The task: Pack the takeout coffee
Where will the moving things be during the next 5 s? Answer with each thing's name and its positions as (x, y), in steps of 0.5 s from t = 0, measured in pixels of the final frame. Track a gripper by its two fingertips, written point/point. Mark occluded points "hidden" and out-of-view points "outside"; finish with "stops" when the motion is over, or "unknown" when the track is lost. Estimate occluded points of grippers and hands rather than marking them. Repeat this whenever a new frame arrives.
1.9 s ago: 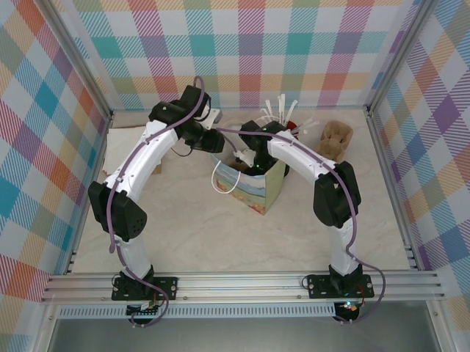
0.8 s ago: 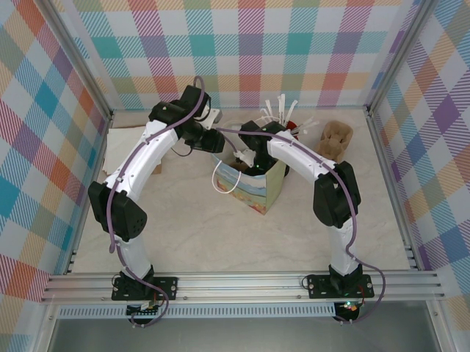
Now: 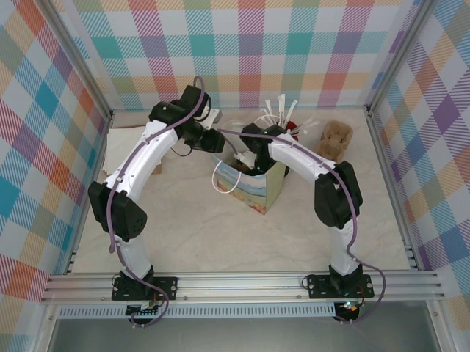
robot's left gripper: (209, 146)/(219, 148) (209, 146)/(219, 148) (209, 146)/(219, 148) (210, 146)/(220, 148) (211, 146)/(221, 148) (210, 146)/(222, 148) (209, 146)/(222, 148) (207, 139)/(222, 140) (197, 129)/(214, 130) (176, 131)/(198, 133) (168, 133)/(192, 134)
robot's right gripper: (252, 192)/(266, 178) (252, 192)/(266, 179) (252, 192)/(267, 178) (251, 192)/(267, 177) (247, 188)/(265, 174) (244, 181)/(263, 167) (242, 166)/(263, 154) (249, 140)/(272, 131) (296, 127)/(320, 127) (304, 134)/(322, 140) (294, 136)/(306, 142)

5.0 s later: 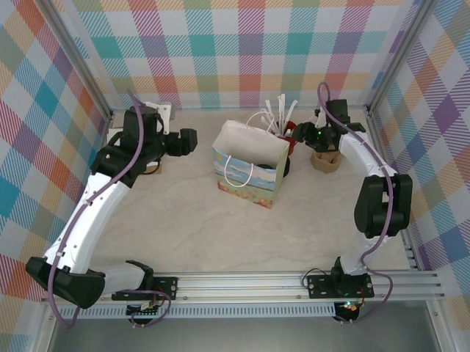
white wrapped straw: (300, 130) (300, 130) (300, 130) (300, 130) (300, 130) (300, 130) (300, 130) (299, 129) (298, 127) (295, 125) (294, 122)
robot's right gripper: (294, 136)/(306, 142) (291, 128)/(301, 133) (286, 121)/(296, 126) (290, 125)/(301, 128) (306, 123)/(317, 126) (305, 120)/(315, 124) (305, 117)/(315, 120) (305, 106)/(316, 109) (303, 115)/(312, 116) (304, 117)/(305, 117) (319, 98)/(319, 98)

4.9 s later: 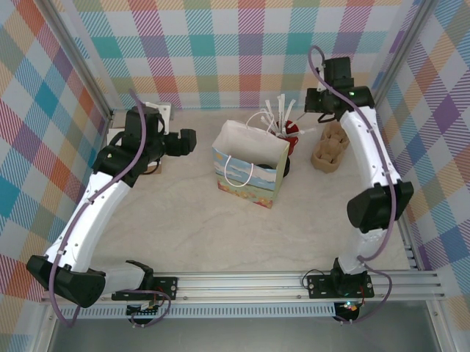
white wrapped straw: (294, 123) (295, 118) (275, 125) (242, 146) hidden hidden hidden hidden hidden hidden hidden
robot's left gripper: (164, 133)/(190, 134) (154, 135)/(182, 135) (149, 136)/(177, 134) (146, 135)/(175, 133) (138, 138)/(168, 133) (129, 141)/(153, 133) (144, 150)/(163, 148) (152, 152)/(165, 152) (157, 153)/(161, 154) (159, 153)/(159, 153) (155, 139)/(155, 139)
robot's right gripper: (314, 101)/(314, 101) (332, 96)/(333, 96) (296, 107)/(297, 107) (248, 127)/(249, 127) (245, 124)/(252, 120) (262, 122)/(282, 112) (268, 130)/(297, 118) (273, 130)/(302, 120) stops

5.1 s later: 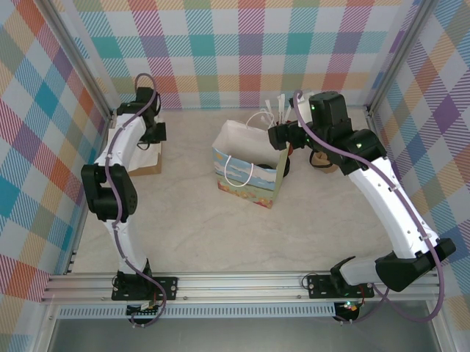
white paper napkin: (134, 145) (135, 146) (136, 147) (137, 148) (137, 148) (137, 148) (137, 148) (137, 148) (137, 145) (135, 140) (155, 131)
robot's left gripper: (153, 140)/(153, 140) (155, 152)/(155, 152) (152, 151)/(158, 149) (150, 155)/(162, 151) (151, 157)/(167, 153) (152, 152)/(169, 150) (153, 154)/(168, 152) (155, 153)/(165, 153) (155, 147)/(157, 147) (155, 138)/(155, 138) (172, 103)/(172, 103)
robot's right gripper: (274, 131)/(304, 121) (274, 132)/(303, 122) (274, 132)/(304, 122) (273, 133)/(302, 124) (272, 134)/(301, 125) (272, 134)/(300, 125) (272, 134)/(300, 125) (272, 134)/(300, 125) (272, 134)/(300, 125) (266, 136)/(294, 126) (241, 135)/(259, 112)

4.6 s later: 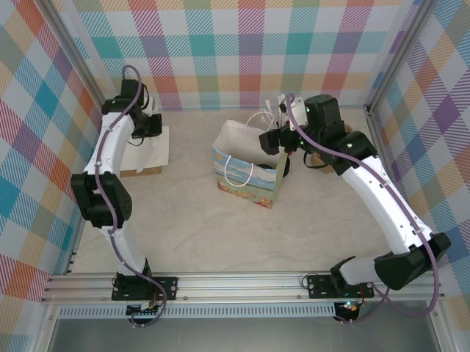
white paper napkin: (135, 139) (161, 129) (186, 119) (208, 116) (224, 123) (240, 130) (246, 136) (245, 142) (246, 146) (246, 148) (247, 149)
robot's left gripper: (157, 132)/(157, 132) (180, 102)/(180, 102) (204, 107)/(204, 107) (207, 107)/(209, 108) (182, 107)/(194, 119) (170, 123)/(185, 135) (168, 127)/(184, 138) (168, 127)/(184, 137) (168, 127)/(187, 137) (144, 137)/(171, 137) (128, 161)/(156, 153)
robot's right gripper: (263, 136)/(290, 125) (233, 136)/(248, 110) (207, 125)/(216, 94) (206, 115)/(207, 110) (231, 107)/(232, 106) (246, 125)/(246, 125) (249, 143)/(249, 143) (247, 158)/(250, 152) (249, 154)/(259, 138) (275, 147)/(299, 131) (316, 163)/(345, 164)

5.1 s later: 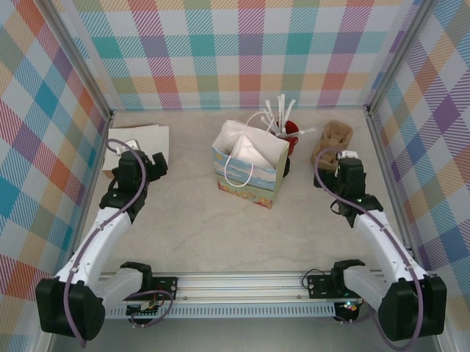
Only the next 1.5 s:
robot's left gripper: (128, 166)/(155, 157) (133, 178)/(159, 169) (134, 180)/(160, 174) (144, 175)/(169, 171)
robot's right gripper: (321, 171)/(350, 174) (321, 178)/(347, 181) (312, 169)/(337, 170) (311, 167)/(335, 168)

